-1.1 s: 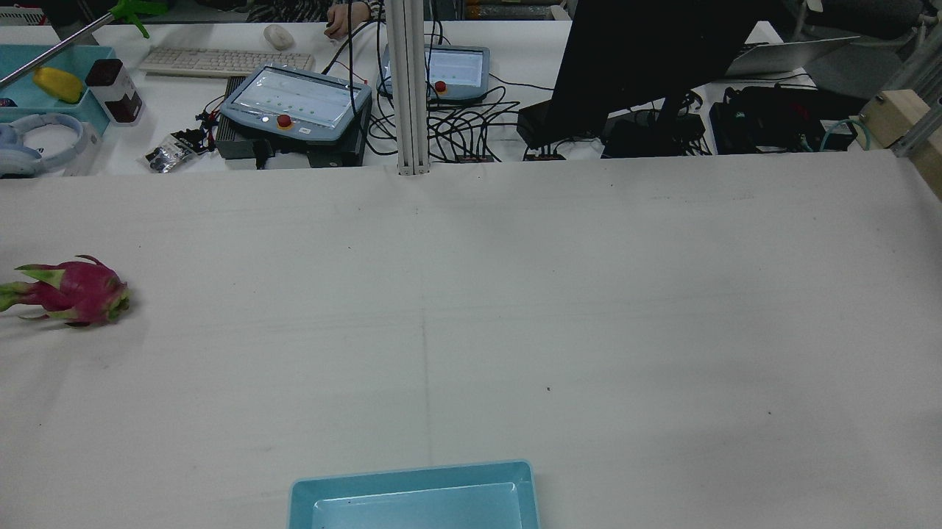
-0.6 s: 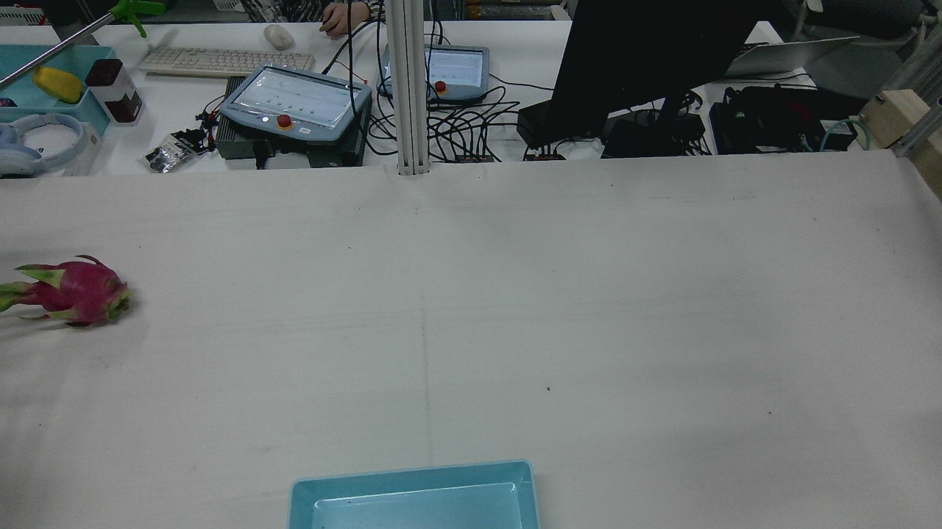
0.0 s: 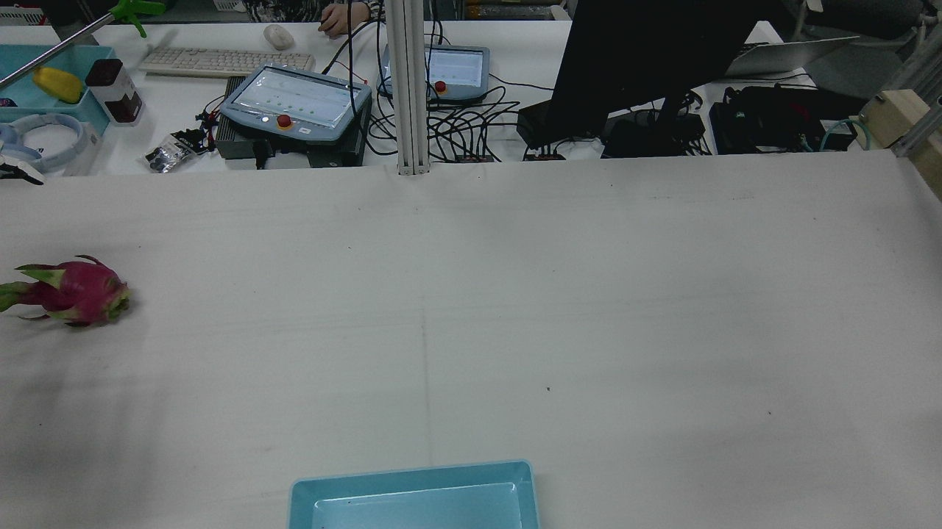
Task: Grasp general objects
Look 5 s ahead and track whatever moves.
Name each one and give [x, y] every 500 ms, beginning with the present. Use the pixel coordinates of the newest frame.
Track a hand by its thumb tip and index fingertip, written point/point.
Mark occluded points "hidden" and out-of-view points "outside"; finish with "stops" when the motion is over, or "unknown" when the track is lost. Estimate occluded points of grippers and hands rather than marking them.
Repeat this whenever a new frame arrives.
pink dragon fruit: [74, 292] [74, 292] [74, 292] [74, 292] [74, 292] [74, 292] [74, 292] [69, 292] [62, 292] [77, 258] [125, 247]
five-fingered robot hand: [0, 264]/[43, 184] [21, 343]/[105, 247] [45, 337]/[118, 254] [52, 336]/[121, 258] [53, 337]/[119, 261] [52, 337]/[114, 264] [52, 338]/[109, 268] [47, 336]/[94, 271] [41, 333]/[74, 273] [44, 306]/[84, 235] [70, 296]/[126, 219]

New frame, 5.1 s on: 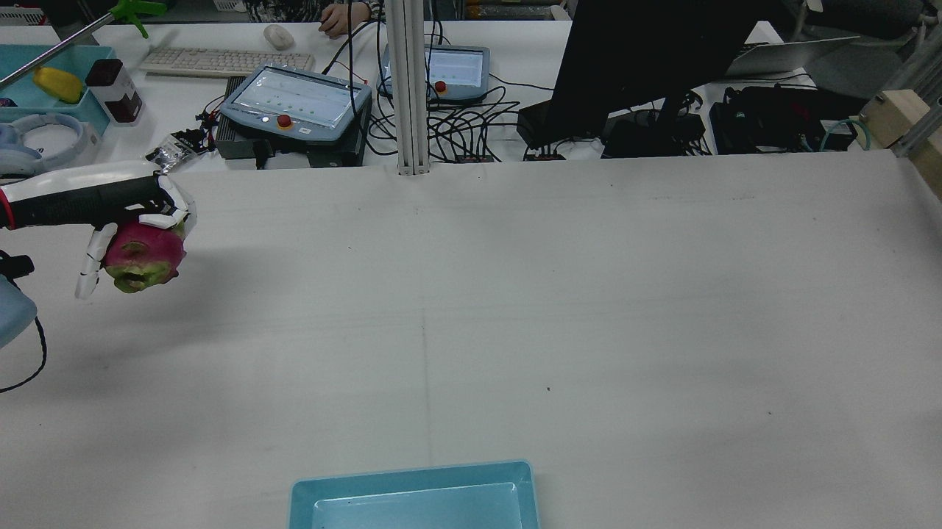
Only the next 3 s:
pink dragon fruit: [143, 248] [223, 332] [303, 415] [383, 498] hidden hidden [383, 526]
five-fingered robot hand: [81, 297]/[141, 219] outside outside outside outside outside [208, 528]/[393, 456]

